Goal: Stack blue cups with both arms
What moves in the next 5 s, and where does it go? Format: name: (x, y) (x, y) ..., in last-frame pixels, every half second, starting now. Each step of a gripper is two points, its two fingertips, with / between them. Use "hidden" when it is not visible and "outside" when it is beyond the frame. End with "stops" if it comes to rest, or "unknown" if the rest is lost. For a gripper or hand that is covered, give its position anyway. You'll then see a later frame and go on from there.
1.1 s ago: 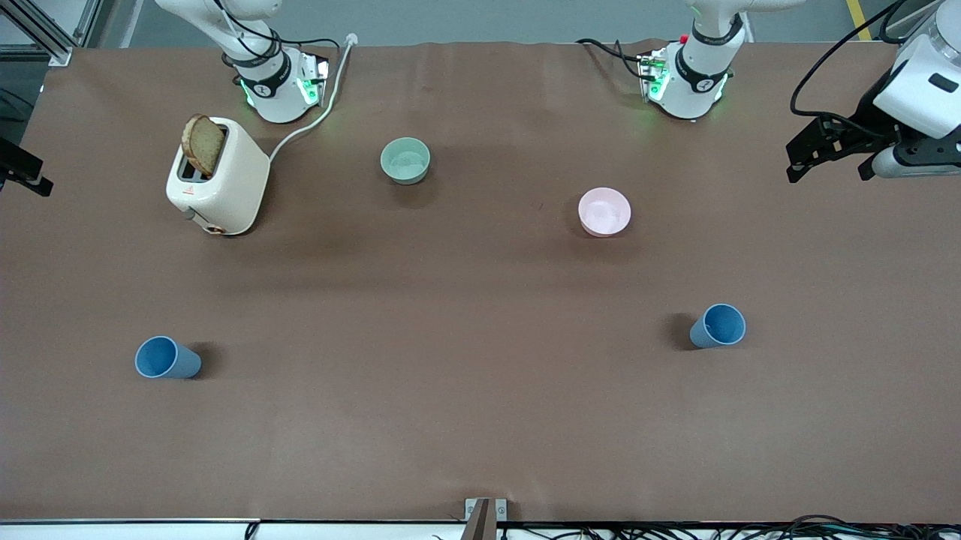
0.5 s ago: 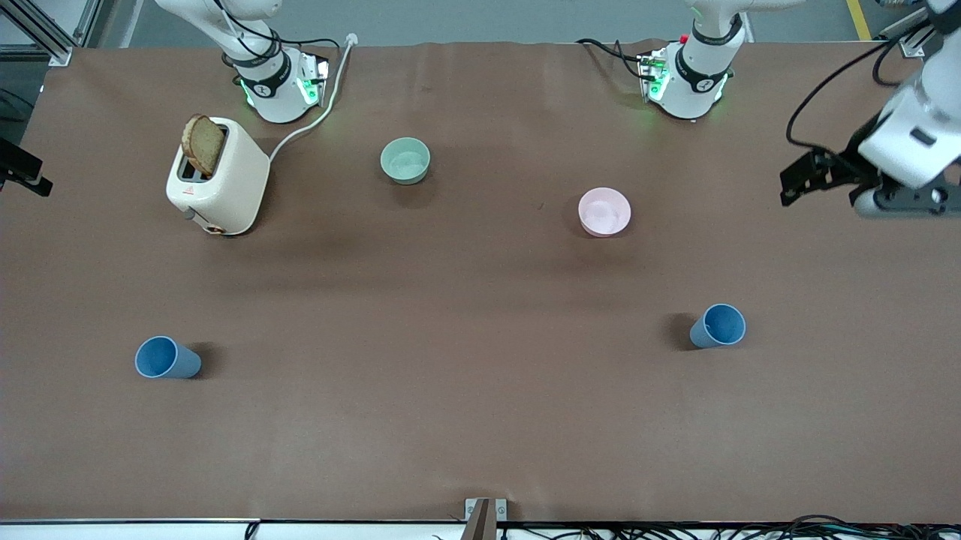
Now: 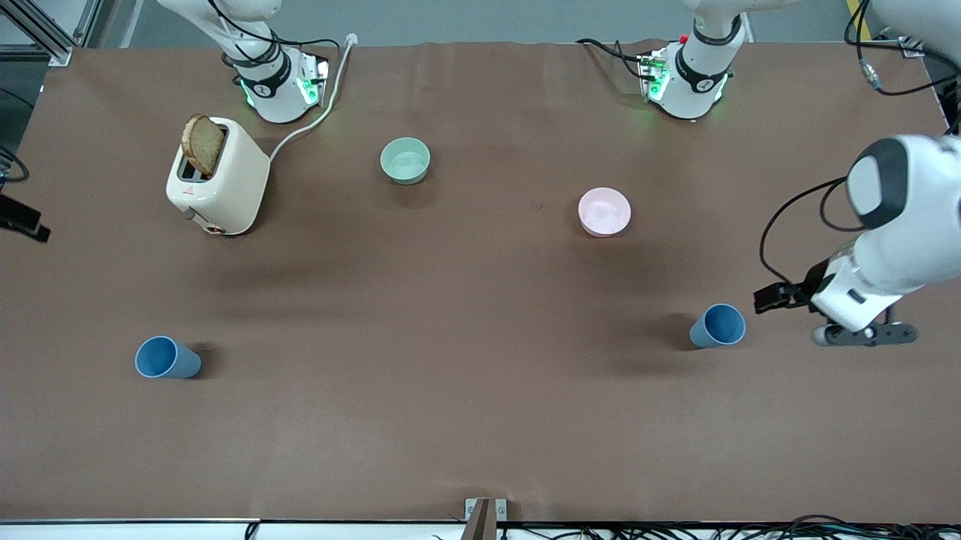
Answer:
blue cup: (718, 326) (716, 325) (712, 324) (677, 327) (565, 289) (470, 252) (479, 272) (482, 276) (484, 280) stops
blue cup: (167, 359) (167, 359) (167, 359) (167, 359) (167, 358) (170, 357) (159, 338) (133, 292) (106, 247) (113, 216) (234, 237)
robot's left gripper: (758, 309)/(807, 308) (723, 320)/(755, 320) (721, 320)/(733, 320) (699, 327)/(701, 327) (577, 283)/(579, 283) (485, 245)/(488, 245) (494, 267)/(496, 267) (494, 278)/(503, 275) (518, 320)/(560, 311) (665, 289)/(726, 285) (789, 209)/(858, 215)
robot's right gripper: outside/(45, 236) (41, 315)/(94, 317) (94, 344)/(140, 345) (114, 360)/(155, 359) (131, 362)/(161, 361) (147, 358)/(152, 357) (136, 339)/(138, 339) (70, 273)/(73, 273) (44, 207)/(47, 207) (74, 208)/(77, 209) (211, 230)/(213, 230)

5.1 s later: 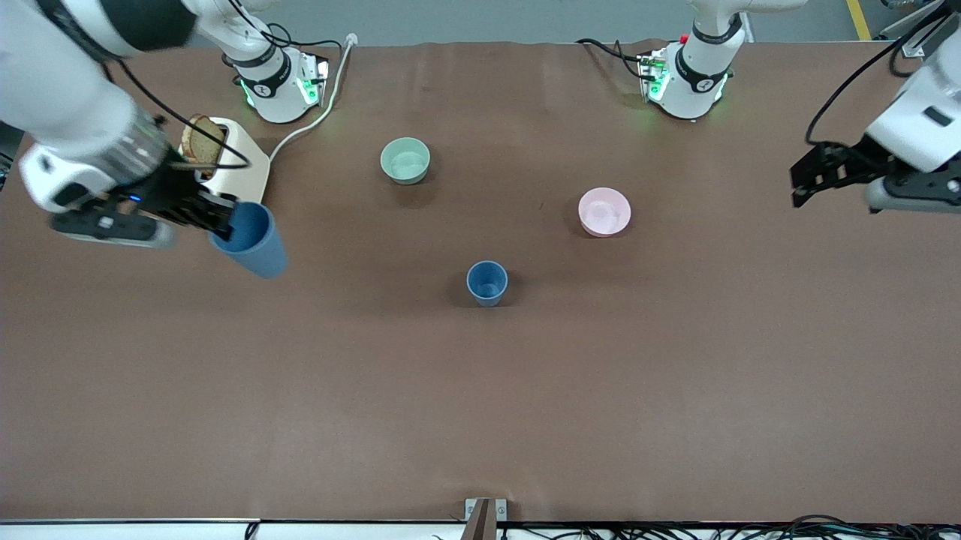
blue cup: (249, 240) (337, 253) (425, 267) (486, 269) (490, 262) (490, 265) (487, 277) stops
robot's left gripper: (799, 201)/(869, 206) (812, 179)/(881, 183) (805, 179)/(874, 183) (801, 179)/(869, 184) (796, 188)/(863, 194) (795, 190)/(862, 196) (796, 189)/(863, 195) (798, 185)/(865, 190) (797, 181)/(864, 187) (799, 177)/(866, 183) (796, 174)/(863, 179)
robot's right gripper: (228, 236)/(231, 236) (376, 273)/(378, 274) (425, 276)/(427, 277) (465, 266)/(467, 266) (468, 259)/(470, 259) (468, 261)/(470, 261) (462, 272)/(476, 272) (413, 279)/(459, 283) (214, 266)/(267, 279) (53, 208)/(110, 221) outside/(9, 163)

